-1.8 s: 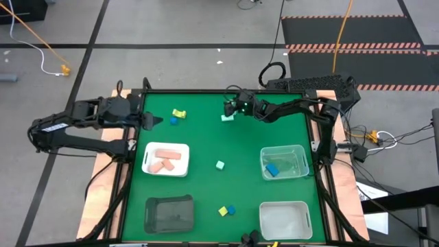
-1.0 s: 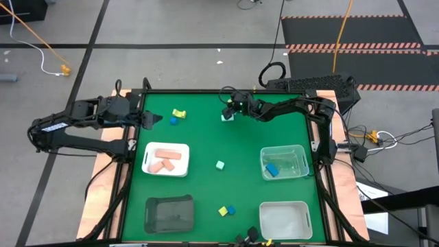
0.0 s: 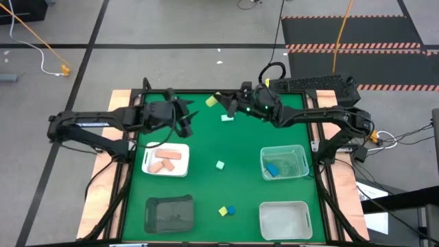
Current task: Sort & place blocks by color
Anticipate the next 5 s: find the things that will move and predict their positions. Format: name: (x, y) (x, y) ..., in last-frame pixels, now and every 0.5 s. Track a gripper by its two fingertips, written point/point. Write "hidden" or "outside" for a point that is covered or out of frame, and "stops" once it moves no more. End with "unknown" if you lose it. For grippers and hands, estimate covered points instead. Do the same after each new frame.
yellow cylinder block: (213, 100) (213, 101) (211, 102) (211, 103) (210, 105) (200, 132) (183, 184) (171, 208) (169, 214) (167, 215) (164, 216)
robot's left gripper: (195, 102)/(199, 110) (213, 100)/(218, 109) (210, 96)/(215, 104) (211, 98)/(215, 103) (211, 100)/(215, 105) (202, 128)/(205, 133) (169, 201)/(171, 205) (155, 207)/(160, 216) (160, 199)/(165, 213) (184, 172)/(191, 184) (205, 160)/(213, 170)
robot's right gripper: (216, 92)/(217, 91) (215, 97)/(216, 94) (214, 100)/(215, 97) (214, 100)/(215, 97) (214, 102)/(216, 93) (236, 117)/(242, 105) (240, 118)/(248, 109) (240, 118)/(248, 109) (240, 118)/(248, 109) (240, 118)/(248, 109) (238, 110)/(243, 102)

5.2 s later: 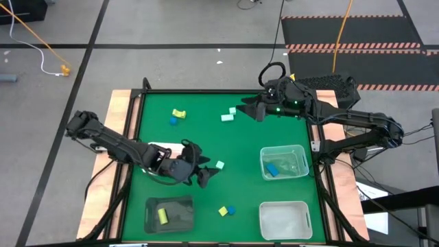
yellow cylinder block: (163, 216) (160, 217) (157, 219) stops
mint cube: (220, 165) hidden hidden hidden hidden hidden (228, 142) (230, 134) (230, 130) stops
robot's left gripper: (211, 159)/(219, 169) (218, 150)/(226, 163) (222, 148)/(231, 158) (219, 155)/(228, 164) (215, 159)/(222, 166) (224, 158)/(226, 162) (231, 138)/(234, 144) (232, 129)/(235, 135) (234, 125)/(236, 131) (232, 126)/(234, 132) (231, 126)/(235, 135)
robot's right gripper: (237, 106)/(241, 99) (238, 114)/(240, 104) (246, 130)/(250, 118) (248, 129)/(254, 117) (249, 130)/(254, 118) (248, 129)/(255, 119) (242, 123)/(247, 118) (237, 119)/(235, 122) (232, 126)/(231, 128) (225, 131)/(225, 132) (225, 132)/(225, 133)

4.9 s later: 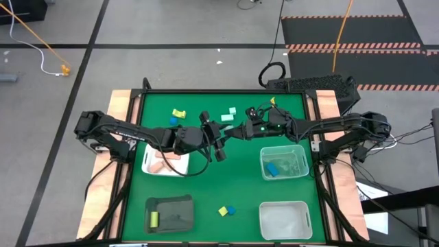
mint cube: (229, 130) (233, 130) (262, 164) (280, 201) hidden hidden (273, 226) stops
robot's left gripper: (231, 126)/(234, 133) (227, 129)/(235, 146) (217, 136)/(225, 151) (211, 135)/(219, 149) (211, 130)/(219, 144) (209, 127)/(218, 141) (190, 117)/(200, 128) (162, 115)/(175, 123) (161, 114)/(175, 116) (165, 119)/(179, 120) (167, 120)/(180, 120)
robot's right gripper: (225, 132)/(225, 132) (229, 131)/(230, 131) (258, 165)/(260, 165) (288, 220)/(291, 218) (287, 227)/(294, 221) (284, 228)/(289, 221) (275, 210)/(278, 202) (261, 177)/(263, 173) (252, 146)/(252, 142) (249, 126)/(248, 120) (247, 106)/(247, 100)

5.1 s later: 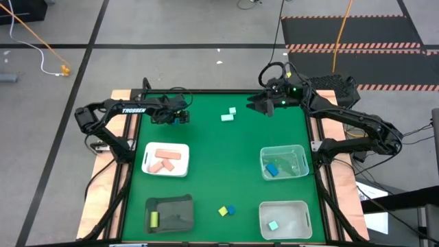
blue cube: (174, 121) (174, 121) (175, 122) hidden (204, 109) (211, 110) (218, 120) (222, 125) (222, 124) (233, 125) (267, 141)
robot's left gripper: (168, 120)/(181, 120) (171, 119)/(177, 119) (171, 124)/(178, 124) (176, 125)/(180, 125) (205, 110)/(208, 109) (214, 113)/(214, 113) (221, 123)/(221, 123) (225, 129)/(225, 128) (225, 129)/(225, 128) (224, 124)/(225, 123) (217, 118)/(223, 120)
robot's right gripper: (247, 104)/(247, 98) (247, 102)/(248, 96) (247, 102)/(248, 96) (247, 102)/(248, 97) (242, 110)/(243, 97) (232, 122)/(232, 105) (222, 131)/(221, 113) (219, 132)/(219, 118) (219, 130)/(219, 122) (228, 126)/(228, 119) (264, 144)/(265, 139)

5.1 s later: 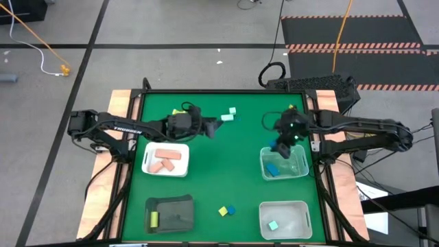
blue cube: (274, 144) (278, 163) hidden hidden (284, 157) stops
yellow arch block: (179, 114) (179, 114) hidden hidden (179, 114) (181, 114) hidden hidden (190, 112) (190, 112) (194, 121)
robot's left gripper: (217, 119)/(223, 122) (207, 119)/(214, 124) (190, 113)/(196, 120) (180, 105)/(180, 114) (182, 107)/(181, 116) (182, 108)/(182, 116) (185, 116)/(185, 124) (187, 117)/(189, 124) (189, 115)/(193, 121) (186, 118)/(189, 121) (189, 110)/(193, 111)
robot's right gripper: (270, 150)/(271, 145) (279, 164)/(281, 156) (266, 160)/(270, 152) (253, 149)/(259, 143) (249, 149)/(254, 142) (248, 146)/(254, 140) (248, 145)/(254, 139) stops

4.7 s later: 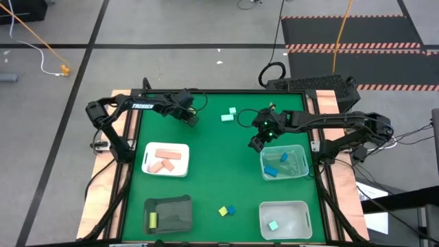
yellow arch block: (190, 112) (197, 127) (197, 158) (178, 197) (162, 212) (160, 219) (165, 222) stops
robot's left gripper: (186, 117)/(190, 119) (194, 111)/(197, 112) (199, 163)/(201, 164) (171, 209)/(174, 209) (152, 219)/(158, 221) (151, 219)/(160, 221) (168, 212)/(177, 215) (187, 176)/(192, 180) (193, 153)/(196, 159) (194, 148)/(198, 154) (195, 145)/(198, 153)
robot's right gripper: (247, 145)/(253, 138) (242, 139)/(247, 131) (233, 122)/(237, 112) (233, 122)/(237, 111) (232, 120)/(237, 110) (227, 123)/(233, 113) (226, 122)/(230, 112) (223, 123)/(226, 113) (223, 121)/(226, 112) (226, 124)/(228, 116) (230, 127)/(231, 121)

